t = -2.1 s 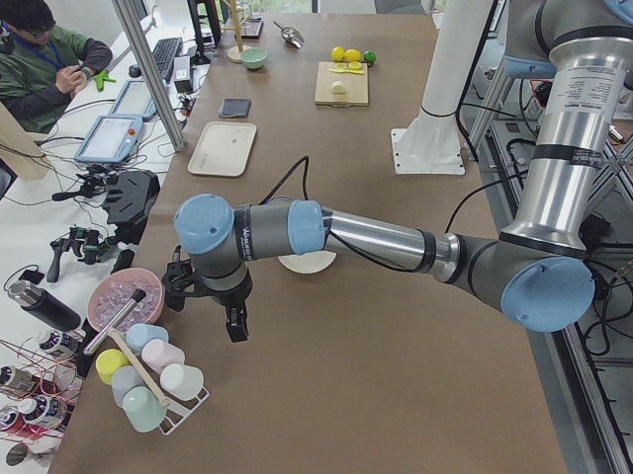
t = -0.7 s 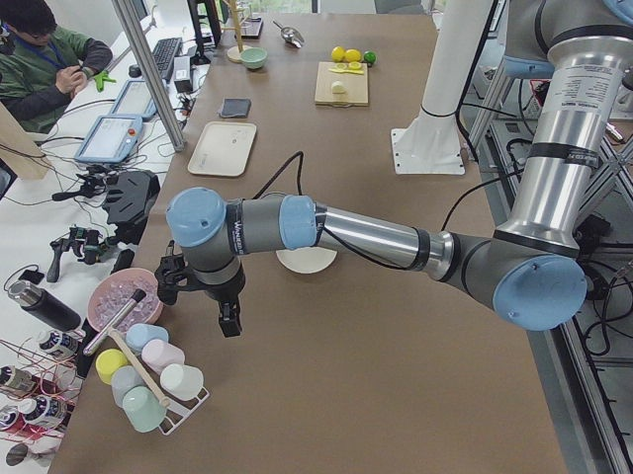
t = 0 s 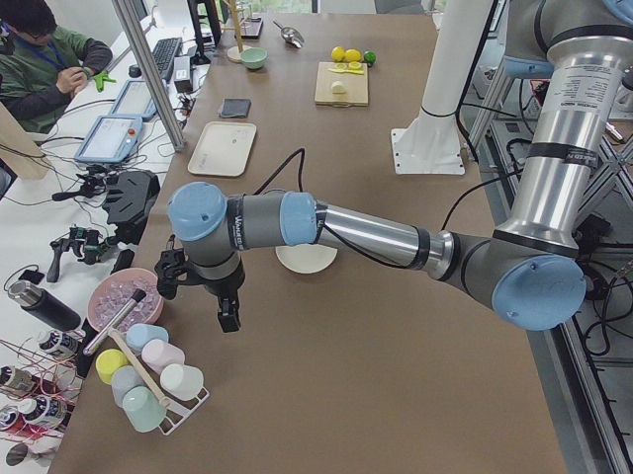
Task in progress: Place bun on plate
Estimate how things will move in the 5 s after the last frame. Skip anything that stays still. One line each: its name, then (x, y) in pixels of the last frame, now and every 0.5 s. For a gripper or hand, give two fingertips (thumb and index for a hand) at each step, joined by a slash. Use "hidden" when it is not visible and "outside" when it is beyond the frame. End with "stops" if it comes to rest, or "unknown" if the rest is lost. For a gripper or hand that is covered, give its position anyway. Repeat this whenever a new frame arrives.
round cream plate: (307, 250) (307, 250) (307, 250) (307, 250) (307, 250) (307, 250) (302, 225) (298, 199) (303, 179) (316, 164) (330, 149)
robot's left gripper: (235, 327)/(235, 288) (241, 308)/(245, 273) (262, 283)/(268, 253) (281, 278)/(289, 251) (291, 285)/(299, 262) (297, 278)/(300, 270) (294, 256)/(294, 254) (293, 221)/(294, 219) (306, 198)/(306, 196) (317, 186)/(317, 185) (324, 175)/(324, 173)

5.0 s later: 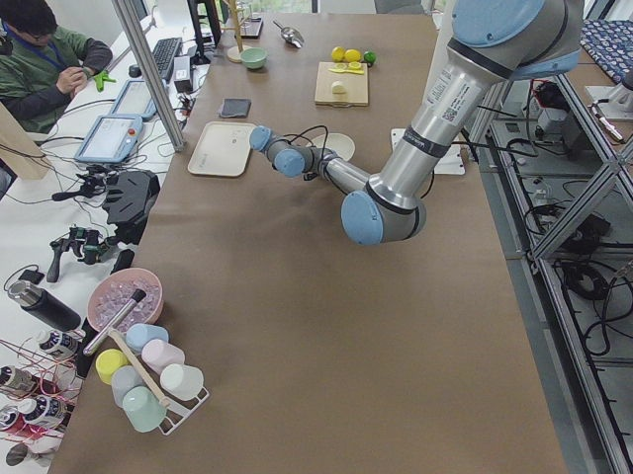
robot's left gripper: (324, 175)/(325, 173) (329, 167)/(330, 166) (323, 171)/(326, 157) (300, 186)/(303, 164) (275, 228)/(282, 205) (261, 277)/(275, 253) (252, 312)/(270, 286) (245, 330)/(266, 302) stops
robot's right gripper: outside outside outside outside (294, 2)/outside (291, 10)/(291, 2) (297, 29)/(298, 21) (311, 54)/(310, 45) (328, 76)/(326, 67) (333, 81)/(332, 72) (337, 87)/(337, 78)

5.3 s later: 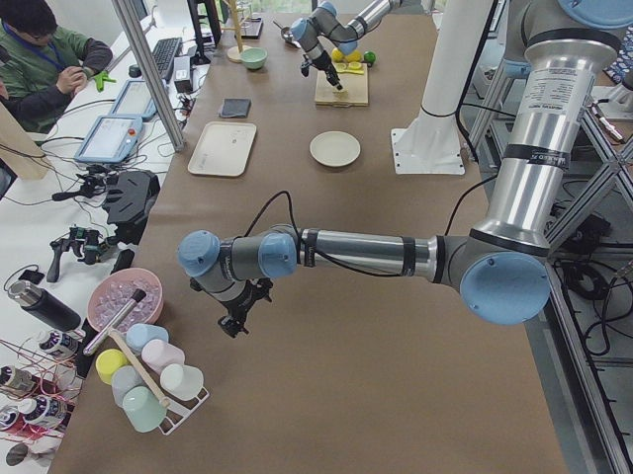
pale bun: (338, 87) (332, 84) (327, 87) (327, 101) (328, 116) (331, 125) (334, 133) (336, 138) stops
hand on the left: (80, 67)/(85, 75) (80, 67)/(85, 75) (80, 68)/(85, 75) (80, 68)/(85, 75) (80, 68)/(85, 75) (80, 68)/(85, 75) (80, 68)/(85, 75) (80, 67)/(85, 74) (80, 65)/(84, 73) (62, 51)/(68, 54) (42, 35)/(51, 33)
hand on the right: (79, 72)/(72, 93) (79, 72)/(72, 93) (79, 72)/(72, 93) (79, 72)/(72, 93) (79, 72)/(72, 93) (79, 72)/(72, 93) (79, 72)/(72, 93) (78, 73)/(72, 94) (77, 75)/(72, 95) (75, 79)/(72, 96) (73, 83)/(71, 97)
robot's right gripper: (338, 87)/(337, 82) (333, 84)/(333, 83) (326, 85)/(326, 84) (328, 99)/(328, 98) (327, 116)/(326, 115) (326, 126)/(326, 125) (331, 133)/(330, 132) (338, 138)/(337, 136) (336, 136)/(333, 130) (311, 116)/(312, 110) (289, 89)/(290, 84)

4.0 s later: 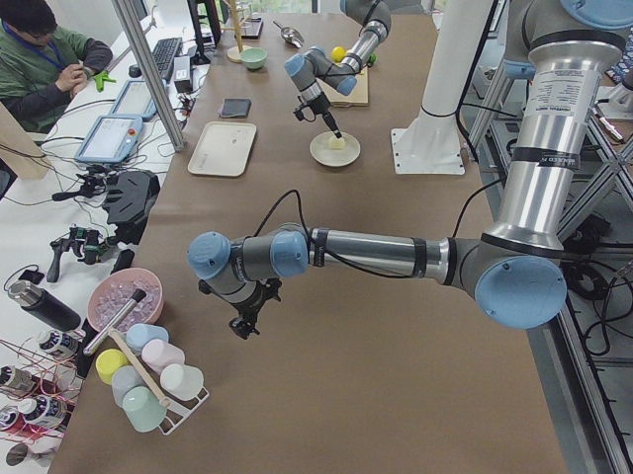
hand on the left: (80, 65)/(84, 73) (60, 50)/(67, 52) (41, 34)/(50, 31) (25, 24)/(35, 17) (14, 20)/(23, 9) (4, 9)/(12, 2) (1, 5)/(9, 0) (6, 8)/(13, 3) (90, 76)/(100, 72) (103, 80)/(115, 77) (102, 74)/(111, 71)
hand on the right: (77, 75)/(72, 95) (75, 79)/(72, 96) (72, 84)/(71, 97) (71, 86)/(71, 98) (71, 86)/(71, 98) (71, 86)/(71, 98) (71, 86)/(71, 98) (71, 86)/(71, 98) (76, 79)/(72, 95) (77, 72)/(81, 82) (79, 69)/(86, 76)
robot's left gripper: (257, 332)/(277, 302) (255, 330)/(275, 300) (252, 327)/(272, 297) (249, 326)/(268, 294) (230, 304)/(250, 275) (212, 286)/(232, 257) (193, 287)/(214, 254) (196, 303)/(214, 266) (198, 316)/(211, 278) (203, 312)/(209, 275) (207, 308)/(214, 273)
robot's right gripper: (335, 135)/(332, 129) (310, 114)/(310, 109) (288, 87)/(289, 82) (286, 62)/(286, 57) (287, 53)/(287, 46) (278, 34)/(280, 26) (277, 7)/outside outside stops

